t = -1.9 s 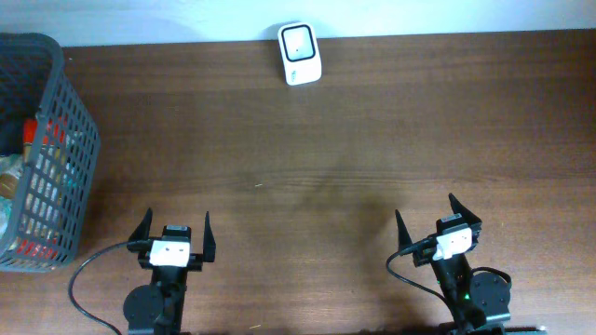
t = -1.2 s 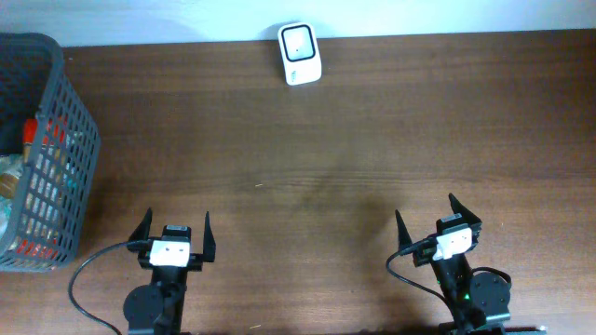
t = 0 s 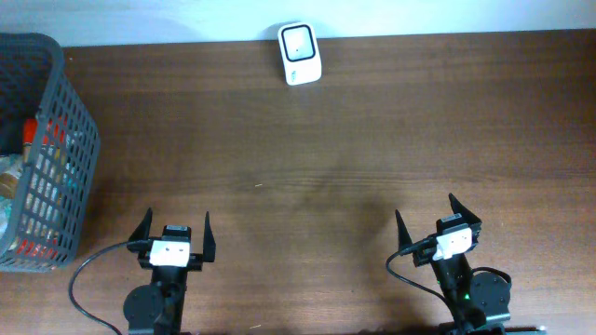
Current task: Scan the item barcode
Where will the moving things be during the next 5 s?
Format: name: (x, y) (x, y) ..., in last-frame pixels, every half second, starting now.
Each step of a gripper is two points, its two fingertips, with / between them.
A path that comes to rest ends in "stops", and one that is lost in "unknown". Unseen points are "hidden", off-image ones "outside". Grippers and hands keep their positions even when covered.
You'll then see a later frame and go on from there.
orange spaghetti packet: (39, 190) (39, 190) (39, 190) (39, 190) hidden hidden hidden (37, 188) (22, 171) (3, 154) (150, 95)
robot's left gripper: (151, 211)/(205, 215) (151, 211)/(205, 215) (151, 201)/(207, 209) (139, 126)/(198, 137) (78, 67)/(140, 61) outside outside/(14, 154) (8, 179)/(48, 164) (46, 171)/(48, 170) outside (143, 66)/(150, 66)

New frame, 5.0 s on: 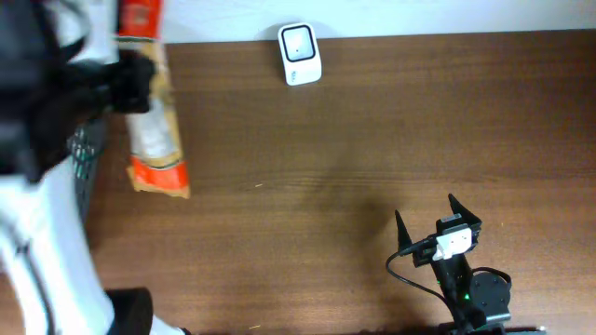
orange spaghetti packet: (150, 95) (277, 165) (301, 190) stops
white tube with gold cap: hidden (15, 167) hidden hidden hidden hidden hidden (31, 126) (102, 99) (194, 138) (267, 183)
teal wipes pouch: hidden (14, 199) (17, 184) (17, 184) (17, 184) (17, 184) hidden (17, 184) hidden hidden (17, 184)
robot's left gripper: (143, 66)/(150, 66) (278, 147)/(283, 146) (269, 143)/(312, 138) outside/(61, 55) outside outside/(13, 148) (37, 163)/(69, 159) (53, 159)/(53, 159) (48, 96)/(49, 96) (222, 165)/(222, 165) (262, 188)/(278, 187)

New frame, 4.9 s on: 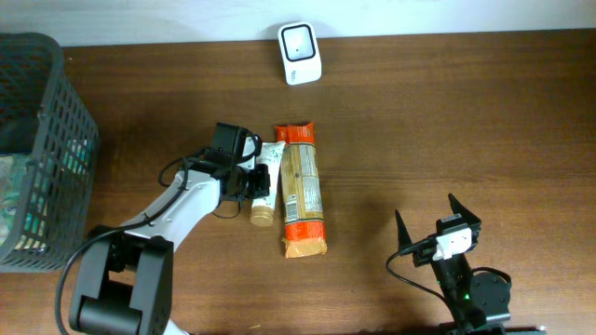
orange spaghetti packet: (301, 190) (301, 190) (301, 190) (301, 190) (301, 190) (301, 190) (301, 190) (316, 194) (329, 197) stops
white tube with gold cap: (267, 183) (264, 183) (267, 184) (267, 184) (267, 184) (267, 184) (267, 184) (285, 185) (300, 186) stops
small teal tissue pack: (74, 158) (74, 158) (74, 158) (74, 158) (65, 154) (80, 149) (189, 139) (251, 159) (277, 178) stops
robot's left gripper: (266, 186)/(268, 186) (213, 101)/(254, 100) outside (24, 136)/(58, 125) (65, 154)/(83, 147) (30, 114)/(31, 114) (169, 99)/(170, 98) (246, 169)/(247, 169) (269, 173)/(294, 170) (70, 62)/(122, 47) outside/(4, 162)

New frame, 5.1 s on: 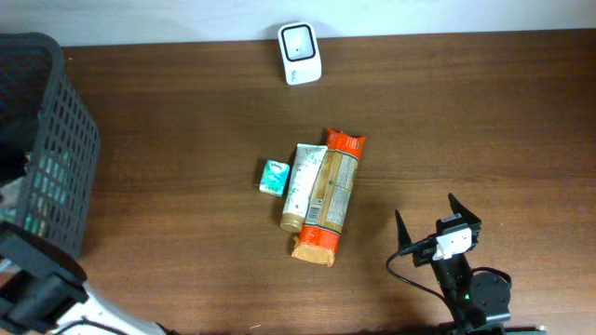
teal wipes pouch: (28, 184) (28, 184) (4, 88) (176, 154) (245, 180) stops
small teal tissue pack: (25, 222) hidden (25, 222) (25, 222) (25, 222) (25, 222) (28, 210) (43, 148) (58, 85) (219, 141) (223, 158)
robot's left gripper: outside/(26, 166) (57, 171)/(59, 170) outside (233, 157)/(234, 157) (144, 84)/(198, 82) outside (2, 235)/(39, 213) (29, 232)/(33, 229) outside (214, 146)/(218, 146) (223, 159)/(227, 159)

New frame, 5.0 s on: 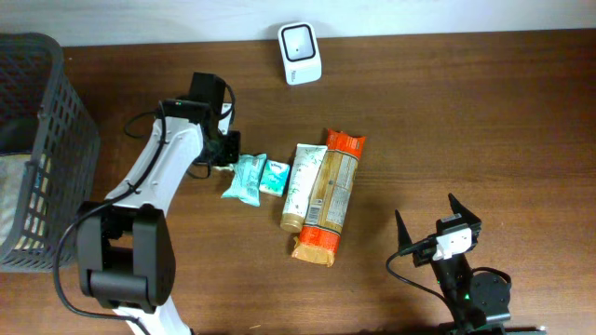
cream bag with blue trim: (15, 200) (15, 200) (15, 200) (15, 200) (15, 200) hidden hidden (167, 100) (253, 144) (286, 161) (286, 160)
robot's left gripper: (223, 159)/(227, 159) (195, 135)/(241, 137) outside outside/(47, 181) (8, 212)/(52, 200) (21, 214)/(21, 214) outside (230, 129)/(230, 129) (294, 165)/(294, 165) (211, 111)/(260, 127) (92, 108)/(148, 99)

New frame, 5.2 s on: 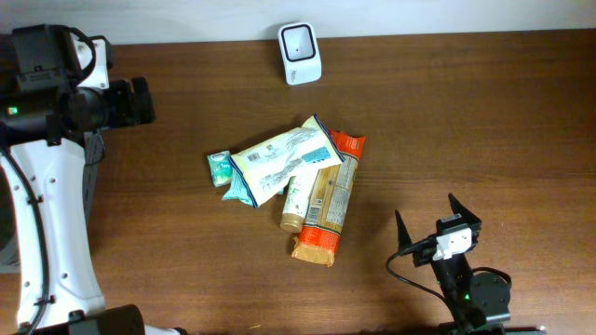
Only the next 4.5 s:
orange spaghetti packet: (330, 198) (330, 198) (330, 198) (330, 198) (330, 198) (355, 214) (377, 221) (378, 215) (376, 216) (373, 217)
robot's right gripper: (399, 211)/(447, 196) (399, 211)/(447, 196) (381, 202)/(423, 178) (348, 194)/(367, 186) (337, 190)/(357, 194) (340, 188)/(340, 188) (370, 193)/(371, 193) (379, 183)/(409, 186) (369, 192)/(389, 193) (362, 195)/(362, 195)

